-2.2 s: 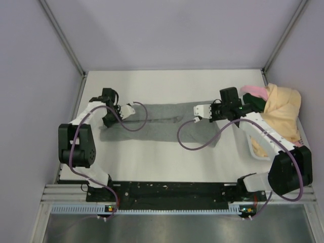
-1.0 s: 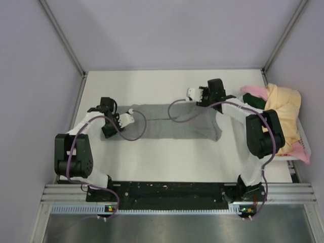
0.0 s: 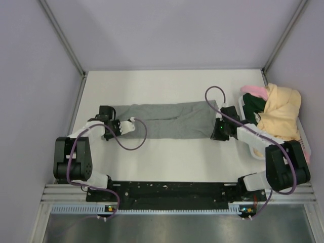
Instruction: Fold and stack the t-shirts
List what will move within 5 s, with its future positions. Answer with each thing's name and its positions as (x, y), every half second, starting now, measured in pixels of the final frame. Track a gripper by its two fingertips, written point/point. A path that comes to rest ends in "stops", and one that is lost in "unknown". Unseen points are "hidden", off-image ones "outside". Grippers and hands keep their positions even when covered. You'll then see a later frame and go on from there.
gray t-shirt: (163, 121) (164, 125) stops
robot's left gripper: (112, 135)/(112, 135) (109, 140)/(109, 140) (105, 143)/(108, 152) (152, 108)/(155, 113) (181, 108)/(184, 111) (181, 112)/(183, 113) (179, 112)/(181, 113) (181, 113)/(181, 113) (176, 112)/(176, 112) (173, 104)/(177, 109) (131, 104)/(135, 107)
robot's right gripper: (212, 138)/(214, 138) (220, 138)/(221, 138) (223, 130)/(227, 132) (208, 120)/(208, 120) (211, 131)/(212, 131) (211, 131)/(211, 131) (211, 131)/(211, 131) (212, 130)/(212, 130) (212, 130)/(212, 130) (213, 124)/(213, 124) (214, 133)/(214, 133)

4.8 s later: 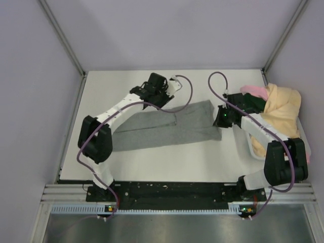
gray t-shirt: (163, 129) (162, 123) (164, 119) (163, 119) (159, 125) (157, 127) (167, 120) (170, 118) (170, 118) (167, 120) (169, 113)
robot's left gripper: (159, 100)/(163, 105) (105, 116)/(110, 118) (113, 130)/(117, 132) (114, 132)/(118, 135) (111, 152)/(114, 156) (108, 145)/(114, 150) (135, 147)/(136, 155) (132, 149)/(130, 160) (133, 153)/(131, 159) (128, 161)/(128, 161) (134, 152)/(134, 152)
robot's right gripper: (214, 125)/(214, 125) (214, 124)/(214, 124) (215, 85)/(215, 85) (211, 82)/(213, 83) (210, 100)/(217, 102) (203, 98)/(203, 98) (204, 77)/(211, 81) (182, 103)/(189, 94) (164, 173)/(160, 159) (163, 169)/(163, 168) (169, 161)/(169, 161)

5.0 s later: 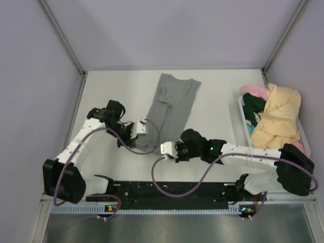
gray t-shirt: (170, 113) (170, 110) (171, 109) (171, 108) (172, 106) (173, 106) (170, 113) (167, 124) (167, 128) (168, 130) (166, 123)
robot's left gripper: (135, 147)/(135, 147) (148, 110)/(148, 110) (152, 108)/(152, 108) (151, 90)/(154, 95) (147, 118)/(146, 127) (147, 126)/(144, 135) (146, 132)/(146, 132) (133, 156)/(133, 156) (138, 134)/(138, 134) (151, 111)/(151, 111) (146, 108)/(147, 109)
robot's right gripper: (172, 155)/(172, 155) (180, 124)/(180, 124) (183, 117)/(183, 116) (190, 102)/(194, 97) (178, 138)/(178, 128) (179, 141)/(179, 134) (181, 140)/(181, 140) (177, 165)/(177, 165) (184, 136)/(184, 135) (191, 117)/(191, 117) (185, 108)/(187, 106)

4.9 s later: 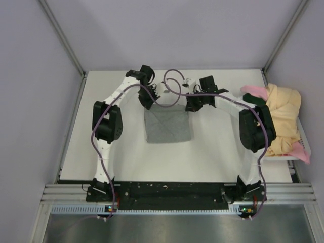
gray t-shirt: (168, 124) (162, 121) (159, 118) (161, 116) (162, 115) (160, 123) (159, 130) (157, 135) (157, 135) (158, 134) (159, 133)
robot's left gripper: (148, 109)/(148, 109) (131, 99)/(136, 103) (144, 115)/(147, 118) (140, 120)/(142, 123) (139, 120)/(145, 126) (145, 129)/(148, 130) (140, 136)/(140, 136) (132, 147)/(135, 150) (134, 118)/(139, 120) (138, 121)/(138, 121) (135, 122)/(140, 124)
robot's right gripper: (186, 110)/(187, 110) (185, 99)/(190, 98) (168, 102)/(169, 102) (173, 96)/(173, 96) (181, 98)/(187, 100) (180, 117)/(182, 117) (182, 132)/(182, 132) (182, 142)/(185, 142) (174, 117)/(179, 118) (177, 118)/(178, 118) (179, 116)/(179, 117)

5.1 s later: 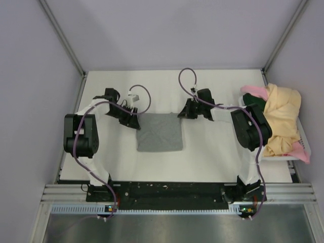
gray t-shirt: (159, 133) (159, 133) (158, 133) (158, 133) (158, 133) (160, 130) (161, 129) (159, 128) (131, 113) (102, 103) (97, 99)
robot's left gripper: (136, 127)/(141, 129) (140, 141)/(140, 141) (136, 144)/(136, 144) (133, 129)/(136, 131) (136, 120)/(139, 120) (134, 113)/(138, 114) (133, 123)/(144, 123) (145, 126)/(145, 126) (115, 105)/(115, 105) (88, 100)/(88, 100) (72, 90)/(83, 93)
robot's right gripper: (178, 116)/(179, 116) (179, 116)/(179, 116) (179, 117)/(179, 117) (175, 109)/(179, 110) (176, 115)/(176, 115) (175, 110)/(179, 111) (185, 112)/(193, 113) (190, 116)/(199, 116) (198, 114)/(208, 113) (203, 114)/(213, 112) (205, 115)/(216, 112)

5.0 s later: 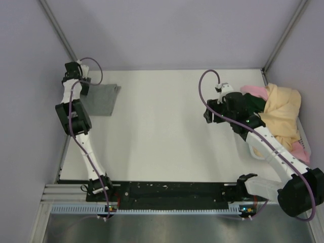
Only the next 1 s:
robot's left gripper: (72, 91)/(84, 94) (98, 91)/(113, 98) (121, 132)/(134, 140)
robot's right gripper: (205, 115)/(216, 112) (205, 118)/(219, 116) (210, 130)/(225, 129)

